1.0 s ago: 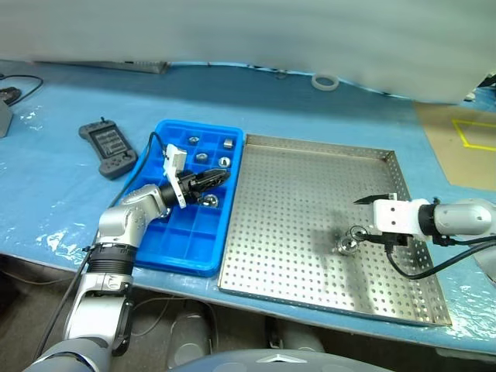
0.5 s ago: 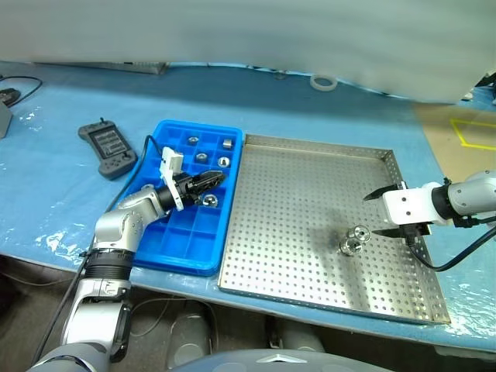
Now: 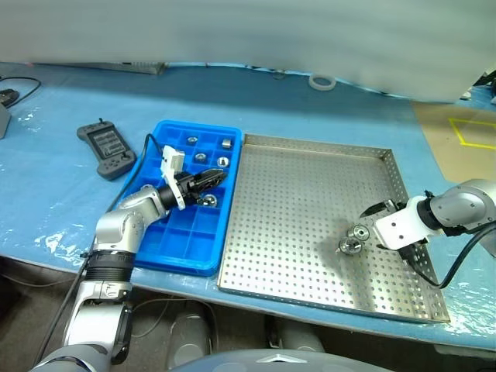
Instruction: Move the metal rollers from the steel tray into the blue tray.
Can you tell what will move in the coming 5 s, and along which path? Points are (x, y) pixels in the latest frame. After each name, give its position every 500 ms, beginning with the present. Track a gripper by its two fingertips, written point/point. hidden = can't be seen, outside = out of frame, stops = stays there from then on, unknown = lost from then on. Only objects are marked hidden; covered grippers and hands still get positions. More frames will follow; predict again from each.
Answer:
metal roller: (350, 246) (350, 246) (350, 246) (321, 208) (301, 189) (289, 183) (284, 183) (282, 183) (272, 185) (244, 191) (198, 200)
metal roller: (359, 234) (359, 234) (359, 234) (333, 207) (316, 186) (304, 179) (299, 179) (297, 180) (288, 181) (286, 187) (298, 195)
left gripper: (226, 173)/(225, 177) (228, 169)/(227, 173) (229, 168)/(227, 172) (245, 155)/(243, 159) (280, 168)/(276, 173) (304, 171)/(293, 181) (304, 175)/(294, 184) (299, 179)/(291, 185) (286, 183)/(279, 187) (256, 190)/(250, 193) (209, 196)/(204, 202)
right gripper: (360, 216)/(375, 245) (354, 219)/(368, 243) (352, 226)/(363, 243) (327, 199)/(329, 216) (312, 177)/(310, 196) (299, 167)/(298, 188) (291, 167)/(291, 187) (290, 169)/(290, 187) (282, 172)/(282, 189) (280, 178)/(280, 196) (292, 187)/(291, 202)

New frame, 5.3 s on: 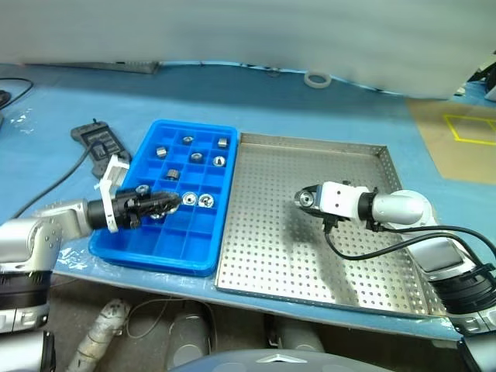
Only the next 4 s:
metal roller: (171, 205) (161, 223) (177, 230) (176, 240) (175, 244) (185, 237) (189, 235) (188, 236) (183, 239)
metal roller: (305, 199) (288, 198) (288, 201) (268, 194) (239, 192) (207, 222) (208, 235) (215, 238) (210, 239)
left gripper: (181, 199)/(177, 207) (171, 216)/(167, 224) (188, 224)/(183, 232) (197, 201)/(189, 201) (183, 172)/(176, 167) (160, 184)/(153, 182) (155, 182)/(148, 182) (171, 164)/(161, 161) (202, 126)/(194, 129)
right gripper: (300, 191)/(298, 206) (284, 190)/(282, 206) (283, 194)/(282, 209) (262, 186)/(262, 204) (235, 184)/(234, 203) (203, 215)/(200, 232) (204, 222)/(200, 246) (226, 177)/(215, 202) (297, 120)/(273, 129)

